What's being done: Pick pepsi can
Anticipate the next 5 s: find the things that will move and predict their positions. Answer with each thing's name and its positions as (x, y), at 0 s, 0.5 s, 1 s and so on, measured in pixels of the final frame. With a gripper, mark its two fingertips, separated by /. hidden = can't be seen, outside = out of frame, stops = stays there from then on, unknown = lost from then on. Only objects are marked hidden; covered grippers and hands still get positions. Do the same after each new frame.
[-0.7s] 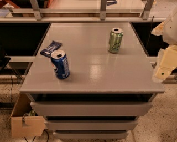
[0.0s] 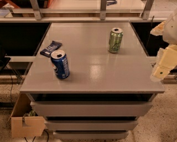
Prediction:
robot gripper: (153, 78)/(151, 32) (142, 77)/(143, 35) (130, 75)/(134, 38) (120, 75)/(127, 41) (106, 76)/(114, 43) (90, 77)/(99, 45) (77, 78)/(88, 46) (64, 80)/(76, 48) (55, 81)/(67, 49) (49, 78)/(62, 50) (47, 72)/(56, 53)

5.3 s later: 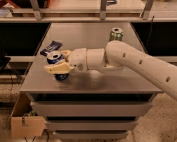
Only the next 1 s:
blue pepsi can: (58, 65) (62, 56) (67, 46)
robot gripper: (45, 68)/(53, 55) (51, 57)/(58, 45) (56, 45)/(62, 35)

